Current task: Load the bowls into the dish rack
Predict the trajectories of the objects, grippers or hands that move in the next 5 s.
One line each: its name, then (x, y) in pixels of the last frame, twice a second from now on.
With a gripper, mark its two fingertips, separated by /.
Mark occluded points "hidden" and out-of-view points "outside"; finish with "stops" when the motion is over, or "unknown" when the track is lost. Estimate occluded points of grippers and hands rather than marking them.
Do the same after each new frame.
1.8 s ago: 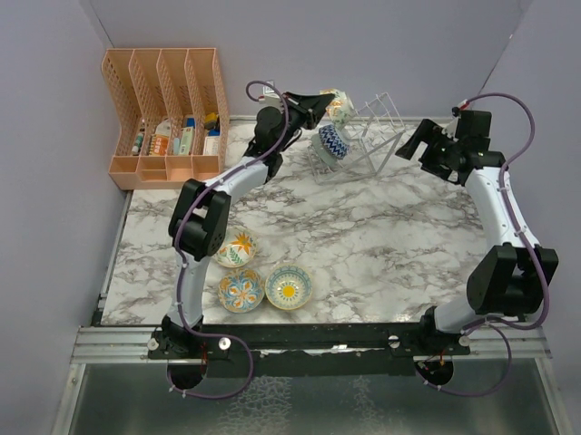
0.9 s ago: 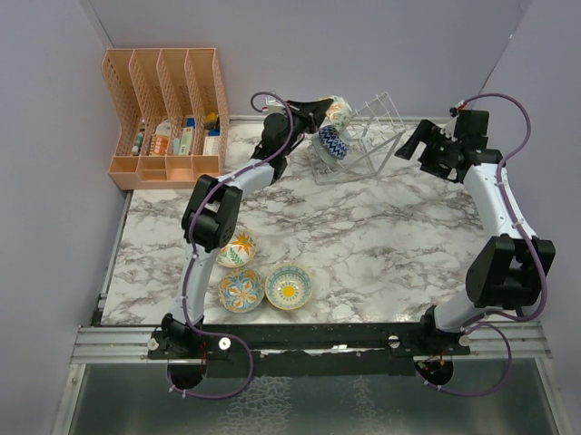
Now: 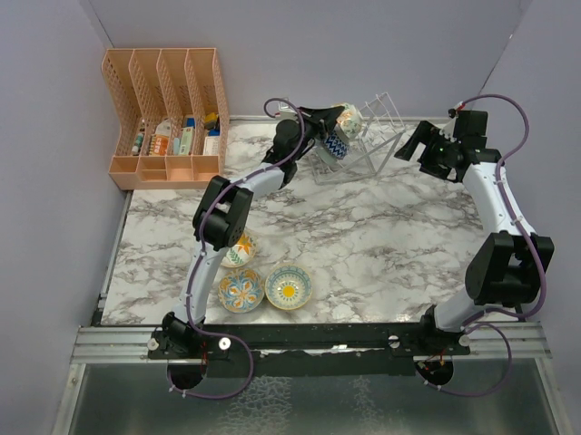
cream floral bowl: (347, 121) (347, 122) (346, 126) (345, 130) stops
robot's left gripper: (342, 108)/(342, 108) (341, 109)/(341, 109) (342, 112)/(342, 111) (344, 115)/(344, 111) (344, 118)/(344, 111) (341, 124)/(344, 103) (339, 126)/(345, 104) (332, 127)/(341, 105) (326, 122)/(339, 102) (301, 109)/(319, 90) (258, 178)/(283, 164)

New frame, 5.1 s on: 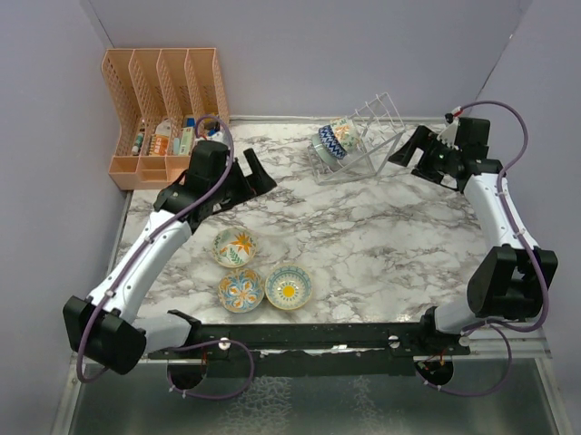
bowl with orange flower and green leaves: (235, 247) (235, 247) (235, 247) (235, 247) hidden hidden (328, 126) (352, 93) (356, 110) stops
robot's left gripper: (251, 196)/(278, 184) (246, 246)/(271, 243) (247, 251)/(261, 250) (251, 255)/(258, 255) (252, 250)/(253, 250) (303, 166)/(303, 166) (336, 113)/(337, 113) (352, 80)/(353, 80) (354, 97)/(354, 97) stops

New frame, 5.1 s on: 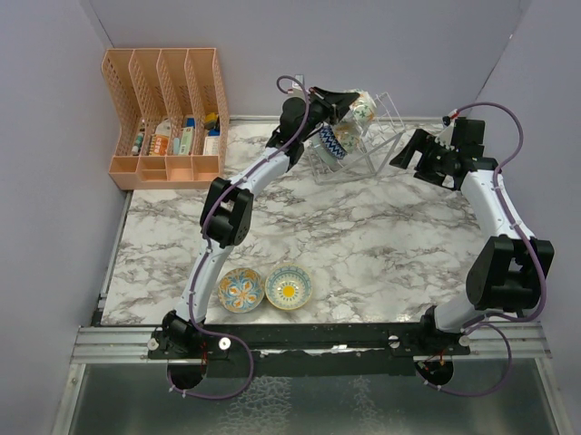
bowl with orange flower and green leaves: (360, 108) (359, 115) (358, 120) (356, 124) (354, 127) stops
robot's left gripper: (357, 95)/(358, 94) (357, 103)/(357, 103) (358, 107)/(358, 106) (356, 111)/(357, 108) (350, 116)/(353, 107) (344, 118)/(352, 100) (330, 122)/(342, 102) (318, 105)/(336, 86) (296, 175)/(323, 172) (305, 283)/(330, 299) (304, 292)/(319, 304)
robot's right gripper: (392, 162)/(415, 174) (392, 162)/(415, 174) (392, 163)/(414, 175) (391, 163)/(414, 175) (391, 163)/(414, 175) (391, 163)/(414, 175) (390, 163)/(412, 175) (389, 165)/(411, 177) (389, 165)/(411, 178) (387, 171)/(408, 184) (386, 175)/(406, 188)

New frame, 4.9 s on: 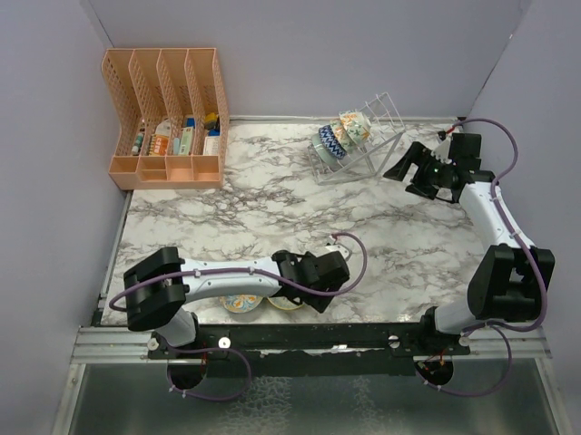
yellow bowl with sun pattern: (289, 286) (288, 284) hidden (329, 140) (363, 105) (371, 91) (369, 100) (368, 107) (367, 111) (365, 117) (364, 119)
robot's left gripper: (306, 291)/(324, 305) (303, 297)/(307, 300) (320, 271)/(320, 271) (341, 127)/(341, 127) (368, 88)/(368, 88) (369, 77)/(369, 77) (368, 86)/(368, 86) (366, 95)/(366, 95) (365, 97)/(365, 96) (363, 103)/(363, 100) (359, 106)/(360, 100)

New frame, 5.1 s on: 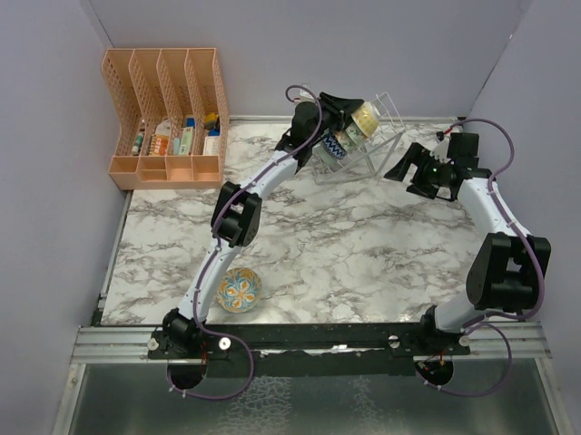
blue and orange patterned bowl: (239, 290) (239, 290) (239, 290) (239, 290) (239, 290) (239, 290) (239, 290) (239, 290) (259, 268) (284, 239) (325, 118)
robot's left gripper: (359, 106)/(360, 100) (357, 110)/(360, 102) (353, 109)/(357, 98) (349, 112)/(356, 99) (334, 117)/(350, 98) (298, 164)/(325, 155) (253, 275)/(280, 276) (252, 297)/(268, 299) (255, 300)/(260, 301) (302, 252)/(303, 252) (341, 112)/(342, 111)
robot's right gripper: (386, 176)/(407, 188) (386, 175)/(407, 188) (385, 177)/(406, 189) (384, 178)/(404, 191) (384, 178)/(404, 191) (384, 177)/(404, 190) (383, 180)/(402, 193) (383, 180)/(401, 193) (383, 180)/(401, 193) (383, 180)/(402, 193) (383, 186)/(401, 199)

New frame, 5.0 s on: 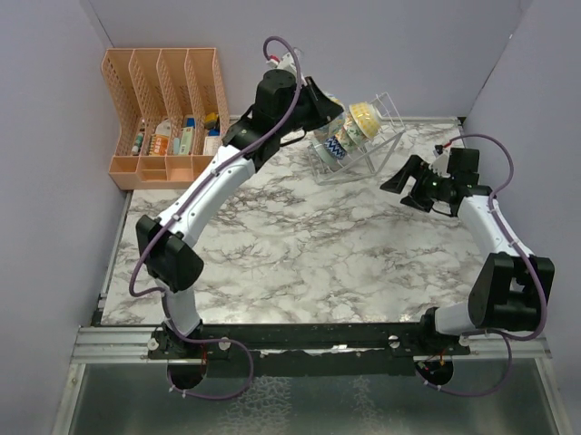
blue and orange patterned bowl: (325, 117) (381, 87) (379, 96) (376, 104) (374, 104) (373, 107) (375, 113) stops
robot's left gripper: (343, 111)/(343, 110) (385, 76)/(385, 75) (381, 85)/(381, 84) (374, 91)/(374, 90) (372, 91)/(372, 90) (365, 97)/(366, 92) (366, 106)/(368, 99) (364, 108)/(368, 98) (359, 105)/(366, 94) (352, 111)/(362, 98) (347, 114)/(364, 98)

